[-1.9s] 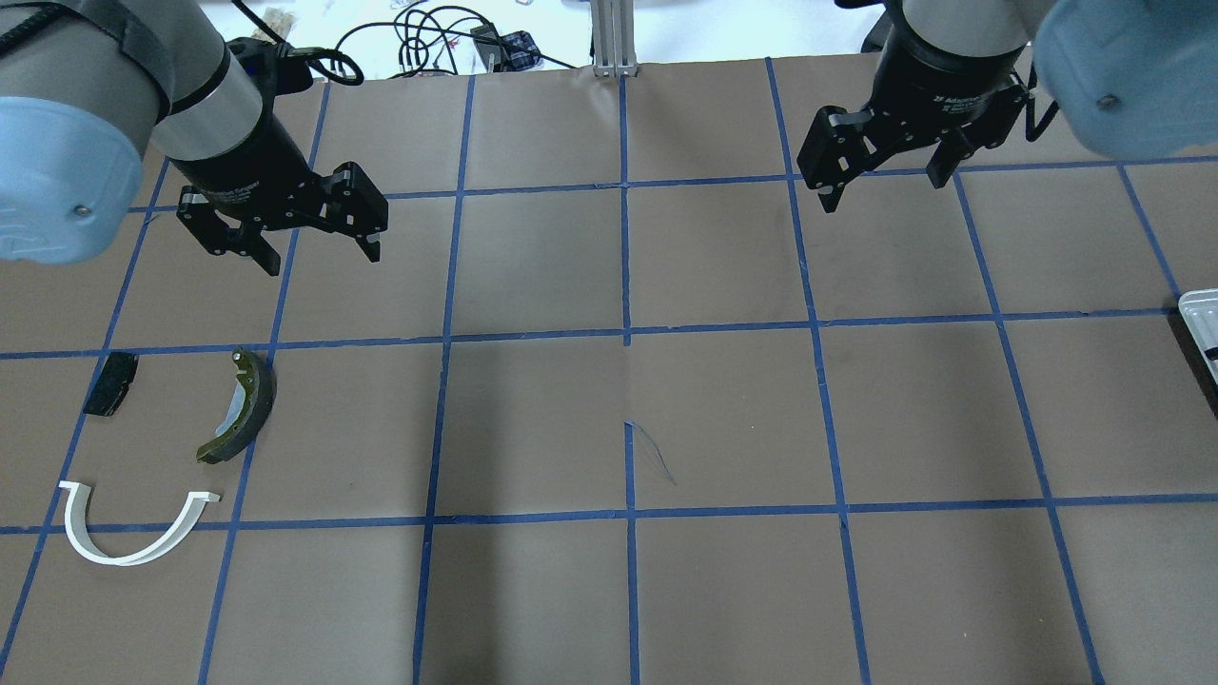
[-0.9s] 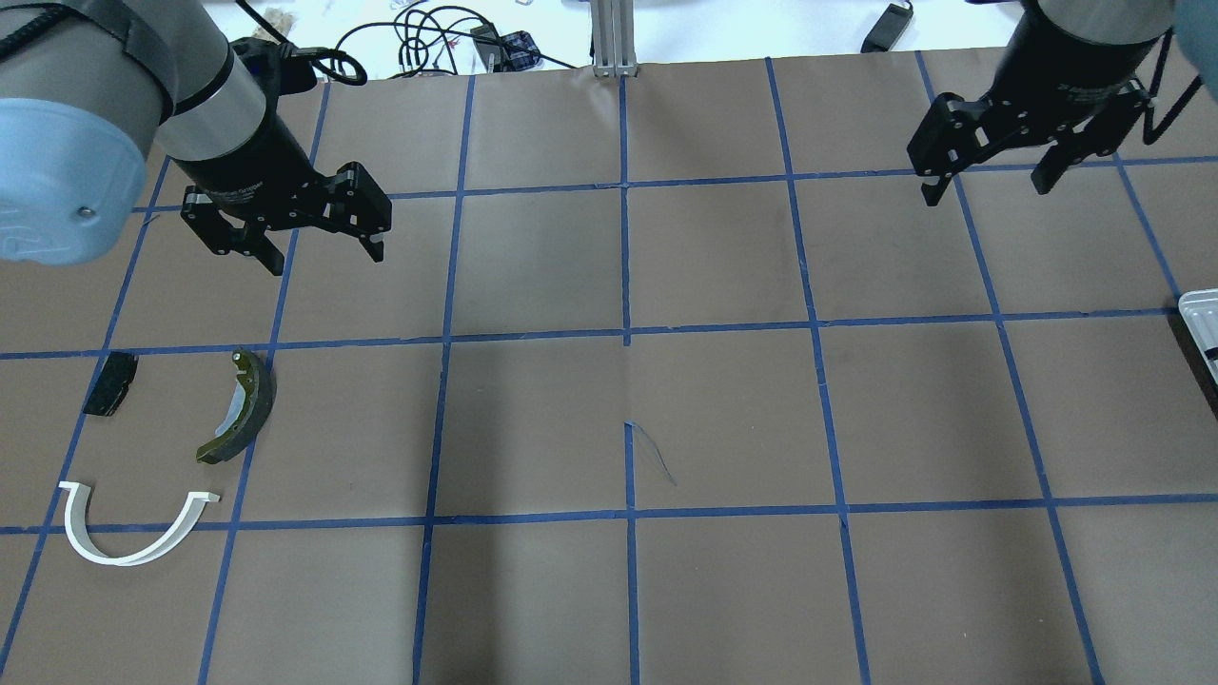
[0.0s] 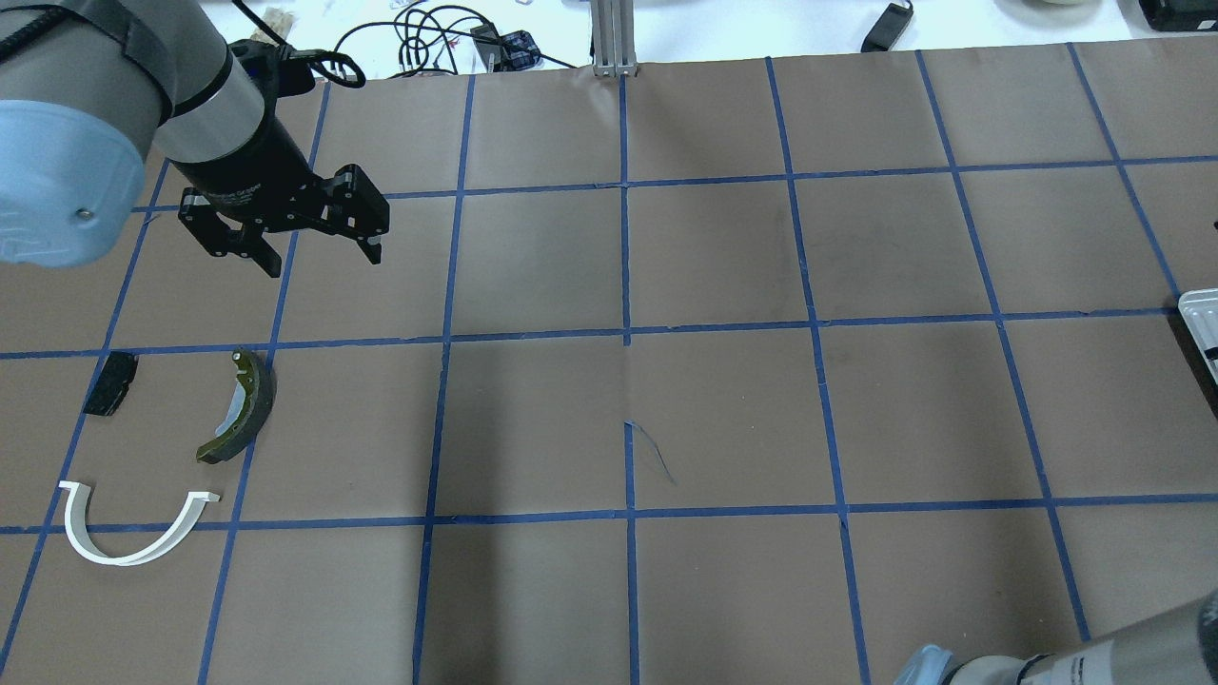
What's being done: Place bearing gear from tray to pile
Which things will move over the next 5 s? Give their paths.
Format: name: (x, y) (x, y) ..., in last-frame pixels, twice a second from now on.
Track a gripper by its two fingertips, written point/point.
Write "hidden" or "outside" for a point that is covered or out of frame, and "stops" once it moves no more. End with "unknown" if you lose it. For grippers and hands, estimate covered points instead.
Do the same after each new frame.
small black bearing gear: hidden hidden hidden hidden hidden hidden hidden hidden (811, 249) (676, 297) (593, 353)
robot's right gripper: outside outside outside outside outside outside outside (1179, 261)/(1197, 257) (902, 239)/(921, 237) (664, 297)/(682, 295) (577, 366)/(594, 362)

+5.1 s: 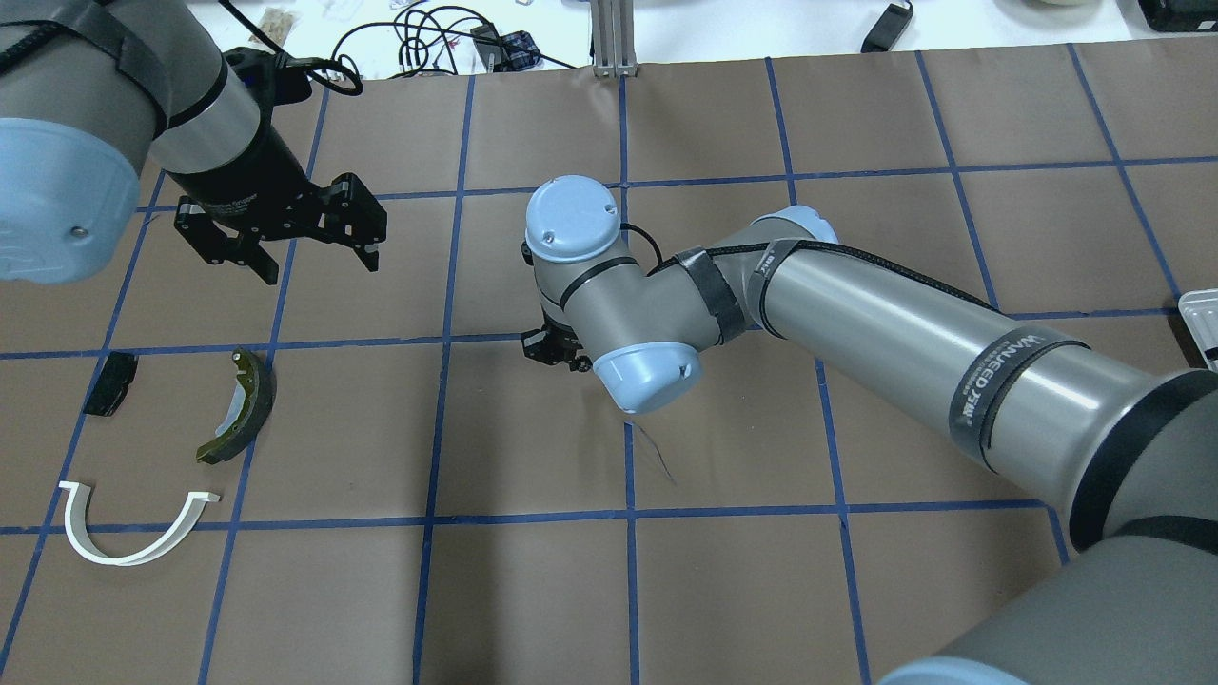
small black bearing gear: (579, 367) (578, 370) (577, 373) (577, 373) (577, 373) (577, 373) (577, 373) (575, 371) (515, 341) (384, 282) (251, 281)
robot's left gripper: (269, 276)/(364, 263) (267, 273)/(362, 260) (317, 283)/(402, 271) (431, 325)/(507, 315) (496, 349)/(566, 343) (525, 365)/(590, 361) (544, 372)/(592, 369) (558, 374)/(580, 373) (542, 347)/(560, 346) (407, 259)/(425, 258) (203, 276)/(222, 276)
robot's right gripper: (574, 371)/(592, 367) (593, 334)/(649, 320) (773, 261)/(835, 232) (1006, 255)/(1050, 212) (1216, 309)/outside outside outside outside/(1212, 321) outside/(1206, 329) outside/(1215, 347) outside

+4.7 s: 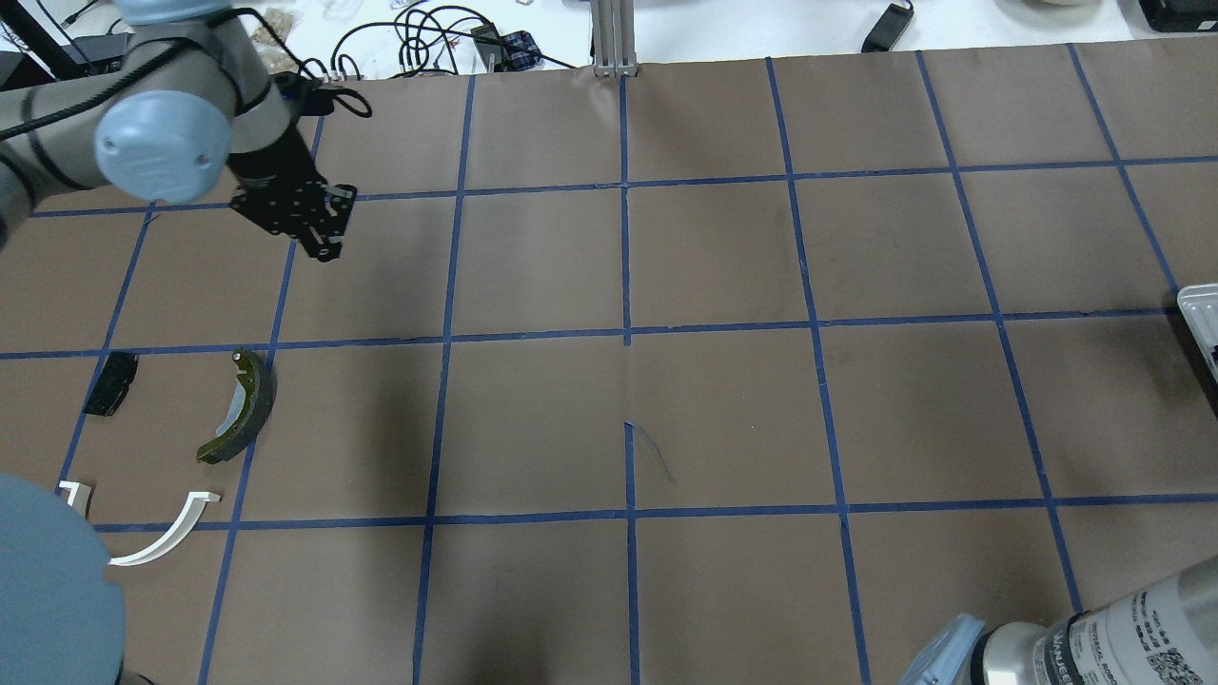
small black bearing gear: (325, 255) (190, 303) (187, 330) (195, 357) (203, 383) (201, 390) stops
small black bearing gear: (1214, 354) (1211, 327) (1032, 322) (838, 319) (643, 316) (556, 350) stops
robot's left gripper: (311, 254)/(329, 254) (159, 303)/(177, 302) (146, 349)/(163, 347) (165, 370)/(182, 368) (181, 389)/(197, 387) (177, 396)/(194, 393) (168, 397)/(189, 394) (138, 344)/(201, 338) (228, 250)/(303, 245) (417, 265)/(489, 252) (515, 318)/(583, 302)
robot's right gripper: outside outside (1058, 296)/(1061, 287) (830, 285)/(836, 278) (656, 317)/(665, 313) (571, 360)/(582, 357) (586, 314)/(648, 302) (749, 211)/(829, 201) (845, 170)/(947, 160) (854, 176)/(960, 165) (856, 181)/(962, 170)

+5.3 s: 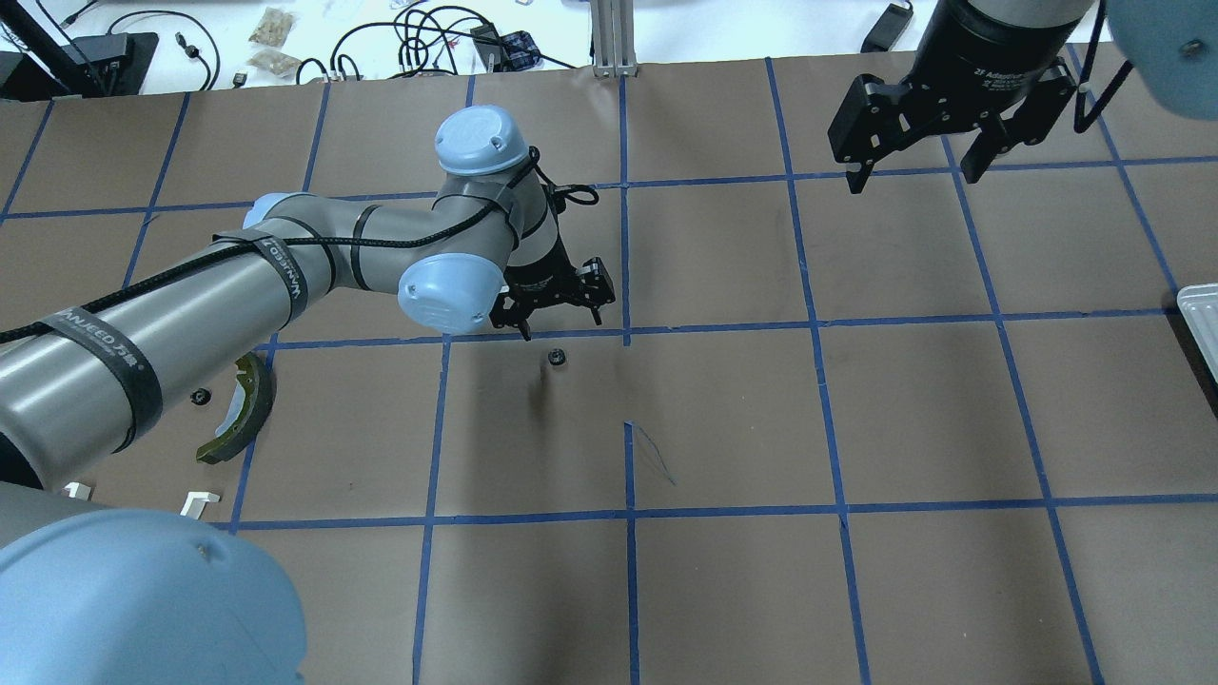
small black bearing gear: (556, 358) (556, 358) (556, 358) (556, 358) (550, 351) (523, 320) (443, 291) (257, 266) (147, 299) (140, 343) (161, 367)
robot's left gripper: (523, 336)/(588, 321) (529, 348)/(580, 336) (530, 354)/(578, 343) (533, 359)/(574, 350) (536, 362)/(570, 355) (540, 350)/(556, 347) (439, 272)/(456, 268) (229, 253)/(248, 250) (91, 307)/(110, 305) (113, 352)/(130, 349) (138, 382)/(155, 380)

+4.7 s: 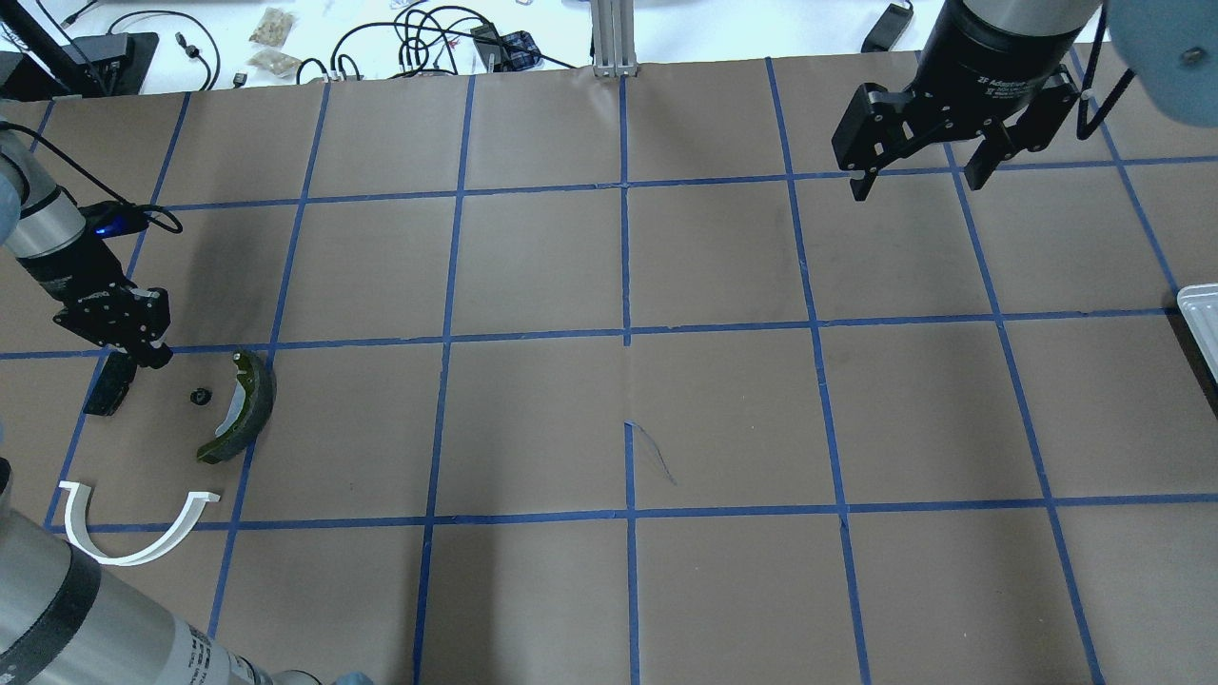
small black bearing gear: (156, 360) (165, 374) (175, 388) (179, 394) stops
robot's left gripper: (128, 367)/(144, 364) (146, 394)/(162, 391) (152, 403)/(168, 401) (151, 401)/(167, 399) (149, 400)/(168, 398) (120, 382)/(170, 377) (93, 291)/(162, 288) (145, 185)/(231, 180) (259, 153)/(352, 152) (297, 195)/(391, 199) (264, 236)/(363, 238)

